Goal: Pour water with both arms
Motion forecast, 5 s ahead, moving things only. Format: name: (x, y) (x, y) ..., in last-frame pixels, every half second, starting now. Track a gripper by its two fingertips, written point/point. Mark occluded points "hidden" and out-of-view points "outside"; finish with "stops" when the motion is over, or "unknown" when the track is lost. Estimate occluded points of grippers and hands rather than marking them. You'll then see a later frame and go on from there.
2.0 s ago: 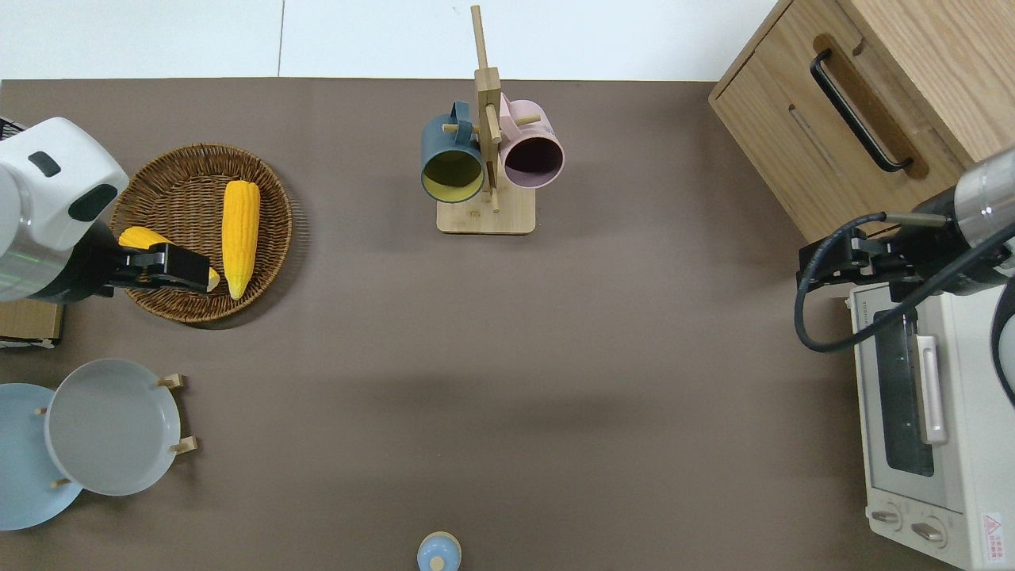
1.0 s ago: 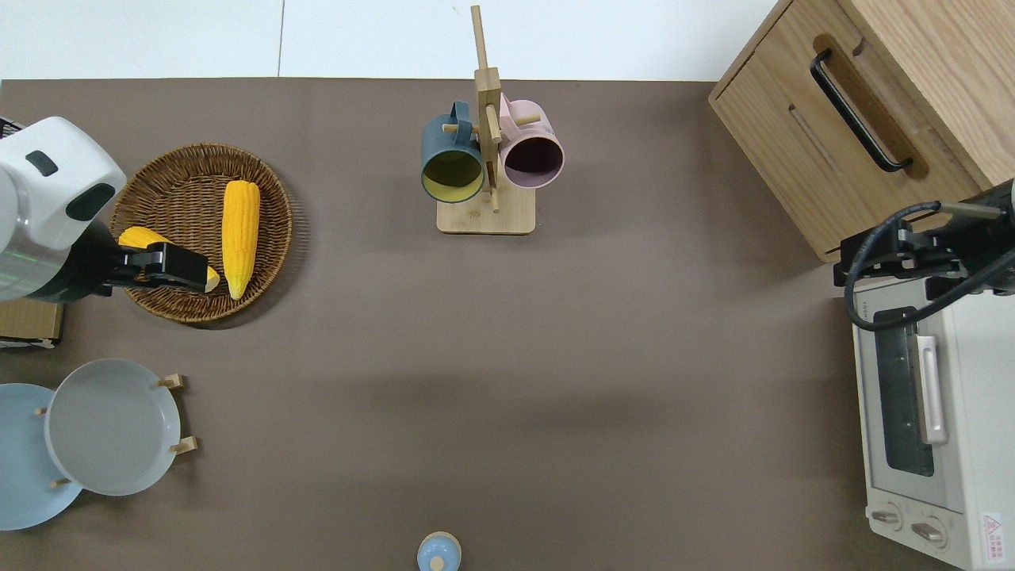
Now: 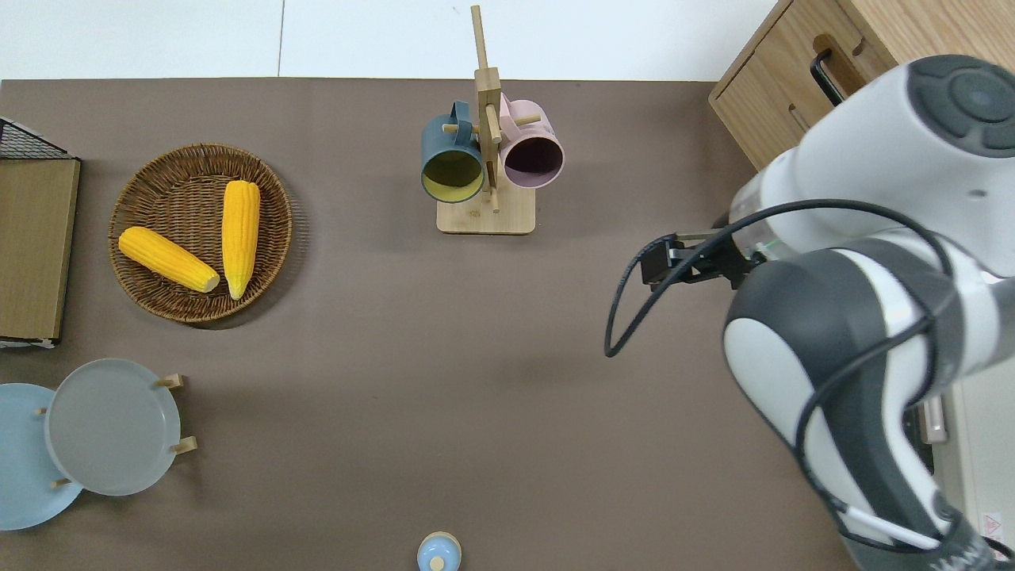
pink mug: (530, 144) (530, 144) (530, 144) (530, 144) (530, 144) (530, 144) (530, 143) (541, 137) (573, 129) (584, 203) (596, 278)
right gripper: (644, 254)/(645, 279) (583, 233)/(586, 254) (546, 193)/(553, 212) (530, 174)/(547, 193) (534, 165)/(552, 186) (541, 164)/(551, 178) (543, 160)/(554, 174) (552, 152)/(563, 166) (580, 146)/(591, 159) (590, 206)/(601, 218) (599, 266)/(611, 278)

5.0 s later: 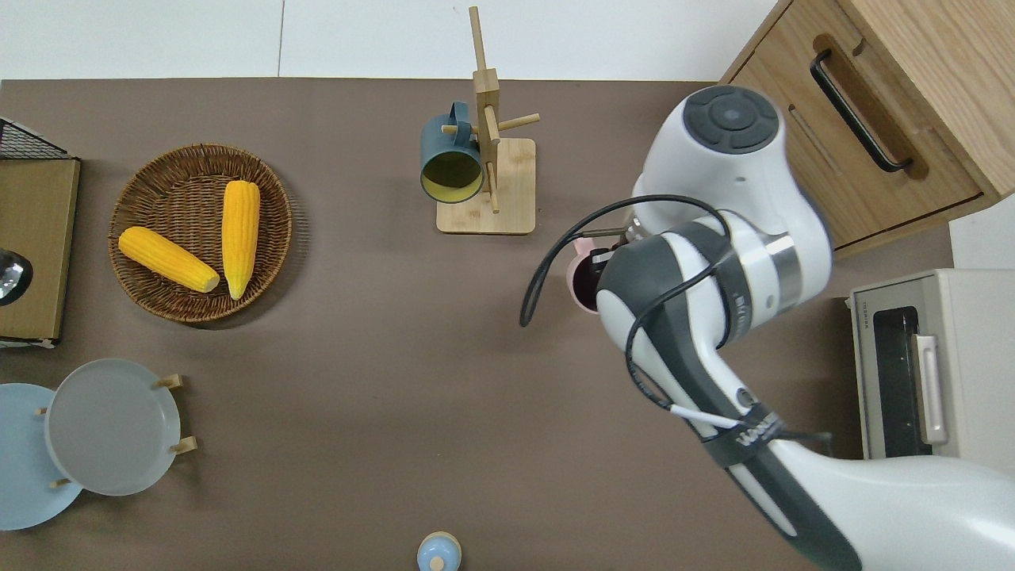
pink mug: (596, 278) (497, 326) (427, 349) (364, 364) (361, 356) (363, 348) stops
white and clear water bottle: (3, 274) (59, 292) (119, 320) (180, 350) (189, 355) (194, 358) (216, 366) (286, 396) (317, 413) (331, 419) (346, 422)
left gripper: outside (98, 328)/(114, 293) (147, 354)/(164, 319) (207, 386)/(226, 350) (215, 391)/(235, 355) (220, 394)/(240, 358) (239, 402)/(261, 367) (302, 434)/(329, 402) (331, 451)/(360, 421) (334, 448)/(371, 428) (333, 436)/(380, 429)
right gripper: (599, 266)/(611, 278) (498, 314)/(510, 324) (427, 335)/(440, 339) (364, 350)/(377, 345) (354, 330)/(370, 332) (349, 309)/(367, 317) (384, 285)/(401, 296) (643, 245)/(649, 264) (775, 232)/(776, 256) (803, 239)/(804, 263) (822, 244)/(823, 268)

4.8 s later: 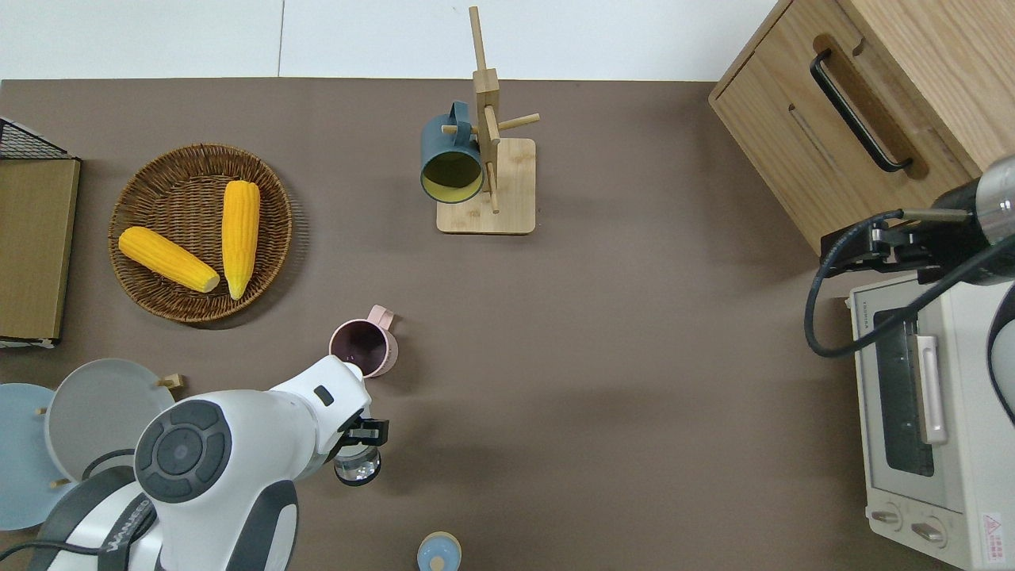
white and clear water bottle: (347, 424) (343, 419) (339, 415) (338, 414) (338, 412) (338, 412) (340, 415) (342, 419) (344, 421) (345, 424) (281, 404)
left gripper: (336, 441)/(382, 433) (328, 428)/(377, 422) (320, 417)/(373, 412) (319, 415)/(371, 411) (319, 412)/(371, 407) (319, 412)/(372, 407) (321, 414)/(375, 409) (326, 424)/(377, 414) (333, 439)/(379, 421) (340, 454)/(382, 429) (287, 441)/(320, 409)

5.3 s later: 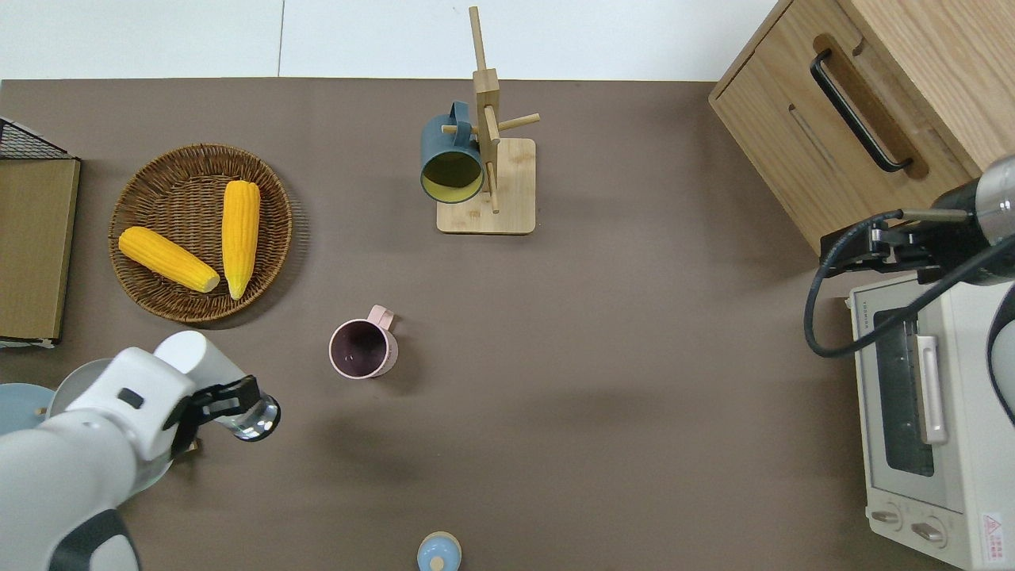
white and clear water bottle: (216, 384) (100, 329) (0, 282) hidden hidden hidden hidden hidden hidden hidden hidden

